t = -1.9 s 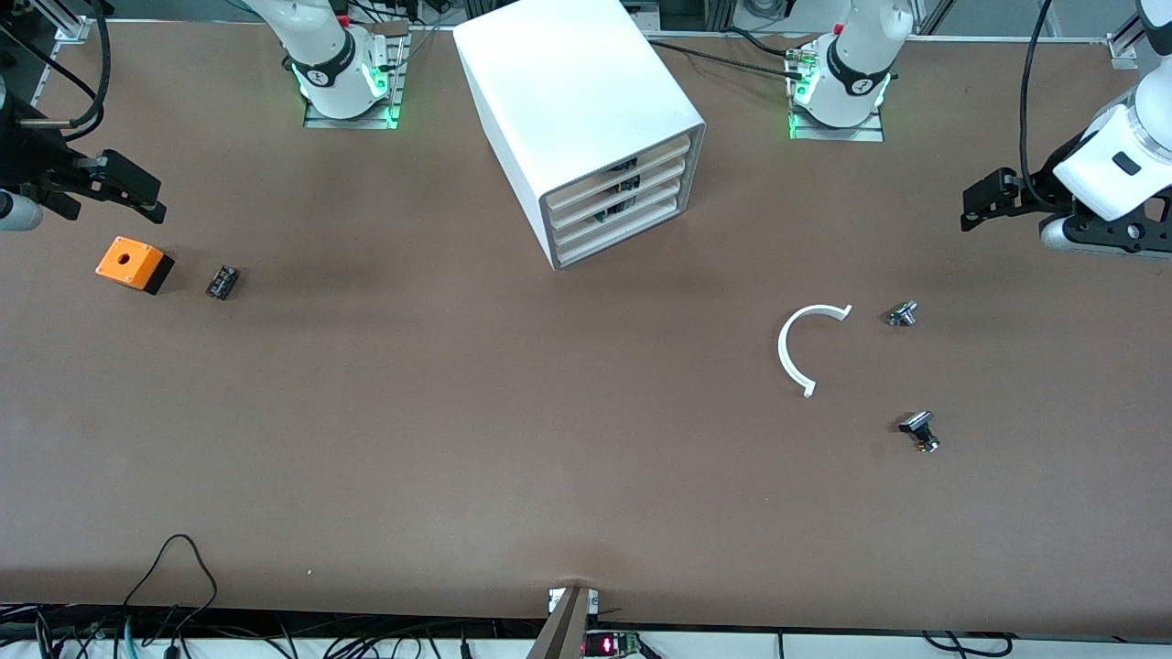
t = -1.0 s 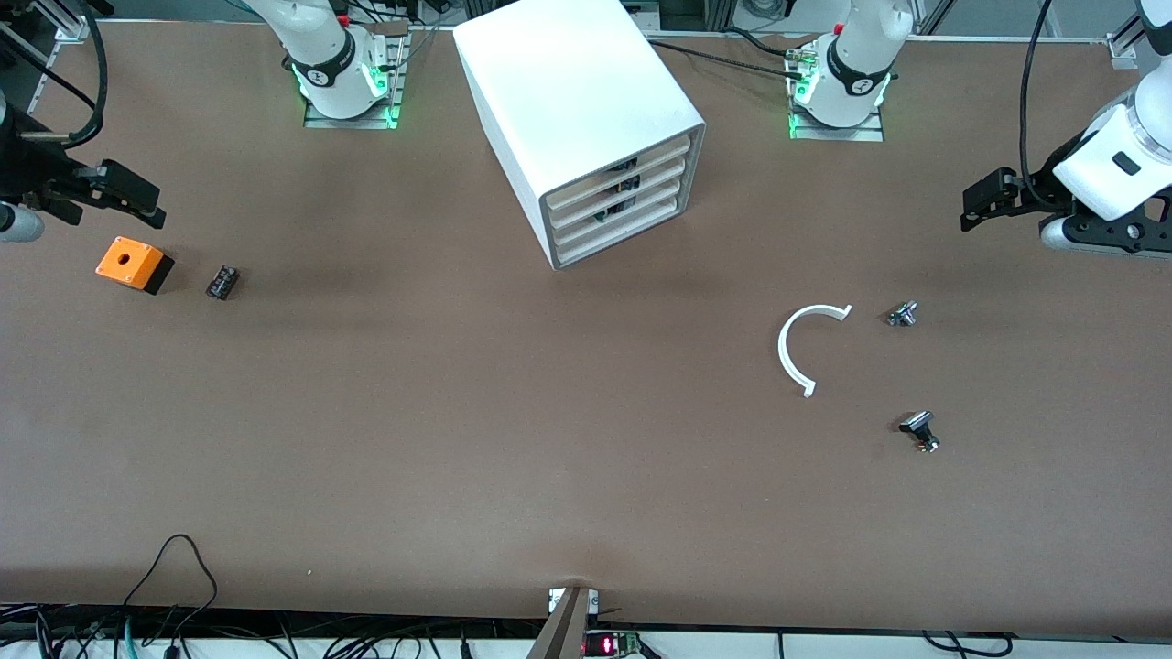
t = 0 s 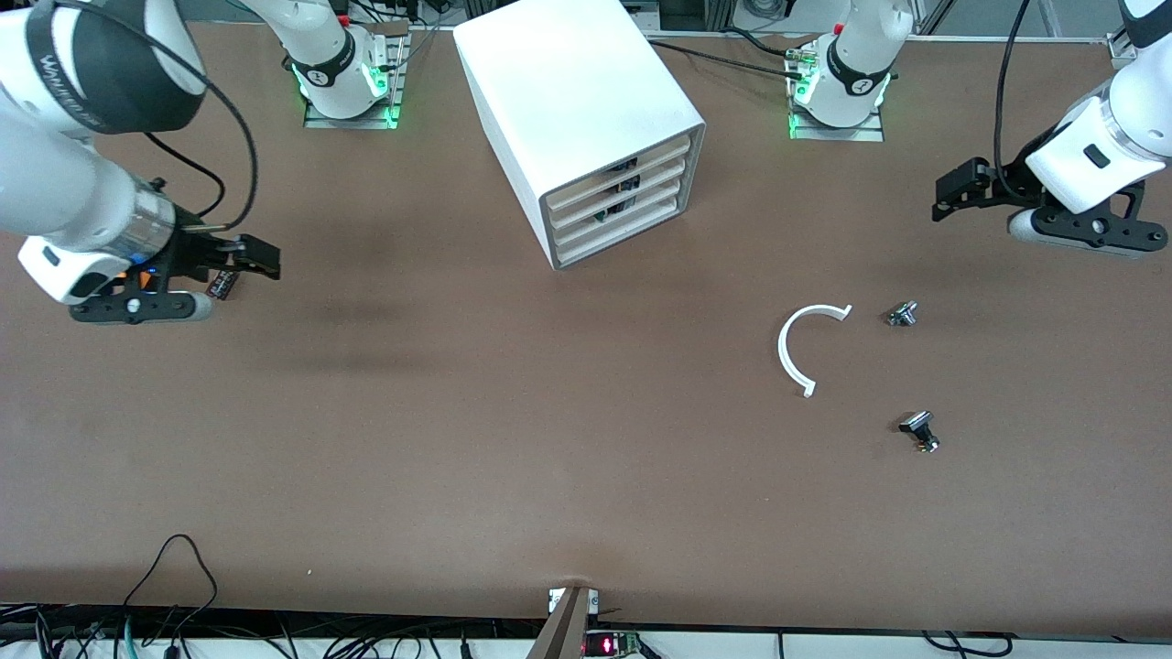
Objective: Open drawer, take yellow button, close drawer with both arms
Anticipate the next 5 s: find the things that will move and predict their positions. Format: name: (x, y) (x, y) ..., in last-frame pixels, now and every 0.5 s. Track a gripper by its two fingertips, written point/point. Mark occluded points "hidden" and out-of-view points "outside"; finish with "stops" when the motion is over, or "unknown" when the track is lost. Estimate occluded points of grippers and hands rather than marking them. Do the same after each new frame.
robot's left gripper: (935, 215)/(1005, 227) (871, 172)/(930, 191) (816, 147)/(862, 173) (741, 184)/(771, 227) (680, 183)/(703, 226) (661, 161)/(679, 202) (653, 154)/(669, 190) (650, 153)/(665, 185) (654, 155)/(668, 185) (651, 157)/(659, 183) (643, 151)/(649, 172)
robot's right gripper: (208, 275)/(275, 273) (243, 293)/(309, 291) (281, 299)/(344, 306) (302, 318)/(363, 324) (346, 311)/(402, 322) (372, 309)/(429, 320) stops

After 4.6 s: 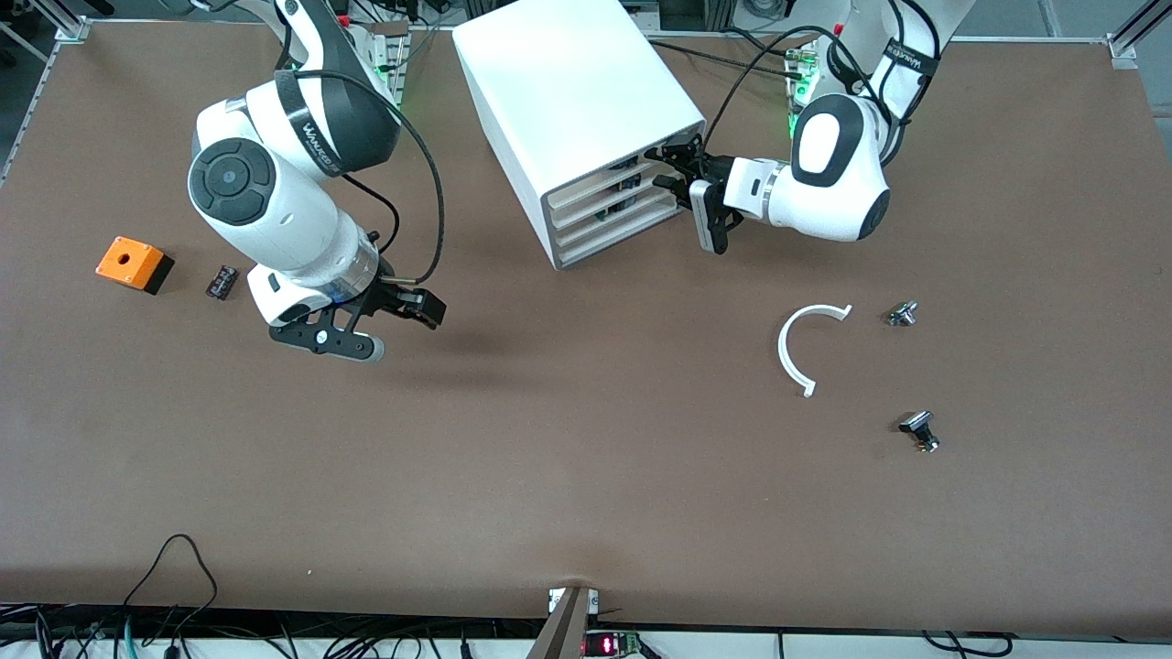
white top drawer: (621, 167) (619, 165) (617, 164) (615, 163) (622, 173) (633, 187) (644, 202) (652, 214) stops
yellow button with black body: hidden hidden hidden hidden (630, 179) (646, 201) (663, 228) (670, 245) (670, 245) (662, 249) (619, 271)
robot's left gripper: (647, 154)/(654, 180) (644, 151)/(650, 172) (643, 141)/(648, 161) (642, 145)/(643, 151) (652, 155)/(653, 159) (679, 188)/(680, 192) (702, 220)/(702, 224) (729, 235)/(735, 261) (795, 216)/(825, 253) (852, 234)/(902, 258) (870, 246)/(925, 267)
robot's right gripper: (374, 311)/(432, 323) (374, 311)/(432, 323) (376, 312)/(434, 324) (377, 312)/(435, 324) (379, 311)/(437, 324) (431, 305)/(482, 328) (519, 261)/(559, 296) (601, 228)/(636, 266) (659, 231)/(688, 269) (675, 233)/(691, 257) (675, 231)/(687, 250)

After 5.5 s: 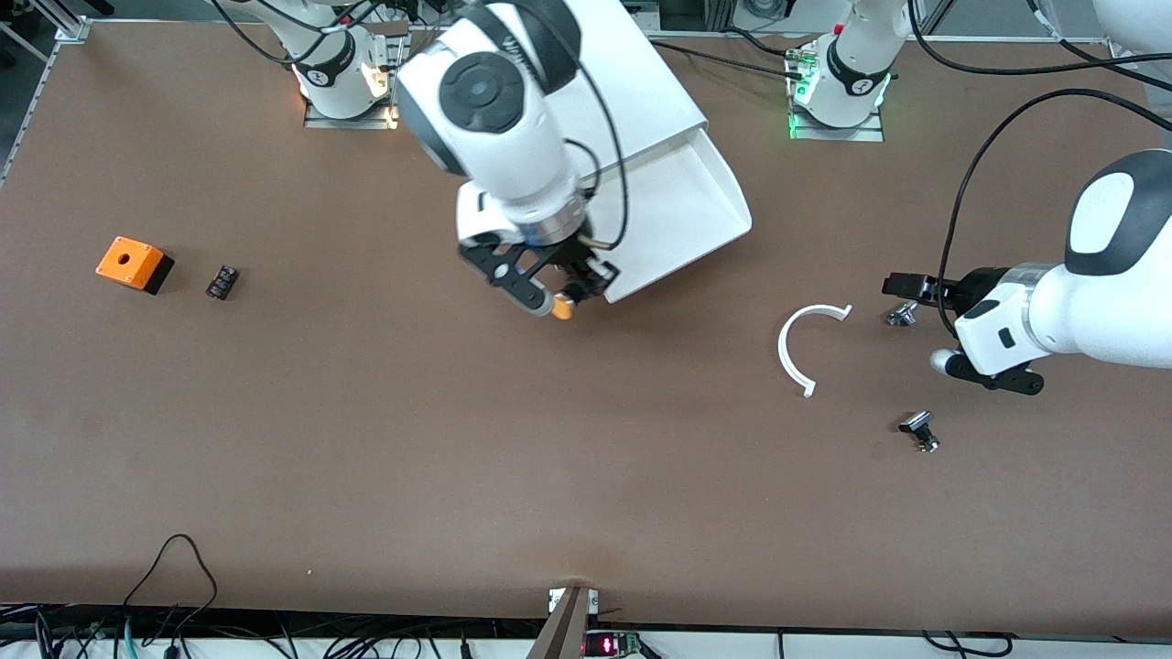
white top drawer: (652, 214) (652, 214) (652, 214) (652, 214) (651, 213) (641, 199) (631, 185) (623, 170) stops
yellow button with black body: (573, 295) (421, 358) (312, 384) (258, 373) stops
robot's left gripper: (886, 286)/(942, 299) (800, 319)/(857, 304) (741, 362)/(789, 347) (684, 315)/(728, 295) (655, 288)/(699, 268) (634, 265)/(678, 245) (619, 241)/(664, 223) (613, 213)/(659, 196) (610, 209)/(656, 192) (610, 206)/(657, 188) (678, 217)/(733, 199)
robot's right gripper: (572, 275)/(593, 290) (410, 347)/(437, 352) (294, 371)/(319, 371) (249, 363)/(271, 362) (244, 365)/(266, 362) (230, 371)/(275, 366) (213, 379)/(262, 371) (182, 378)/(239, 363) (168, 359)/(227, 334) (170, 309)/(236, 288) (126, 211)/(203, 204)

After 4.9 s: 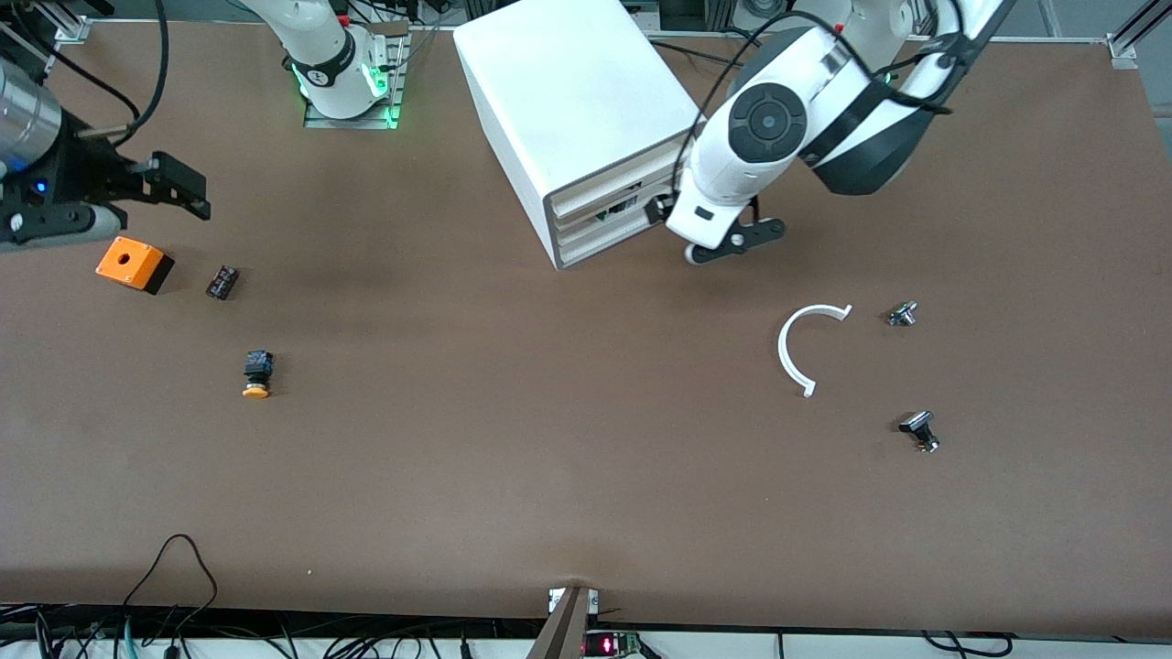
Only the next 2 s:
robot's left gripper: (663, 216)/(716, 198) (765, 231)/(831, 220) (933, 232)/(1006, 238) (967, 256)/(1042, 260) (958, 243)/(1033, 249)
robot's right gripper: (128, 222)/(205, 214) (117, 177)/(195, 179) (110, 177)/(185, 188) stops

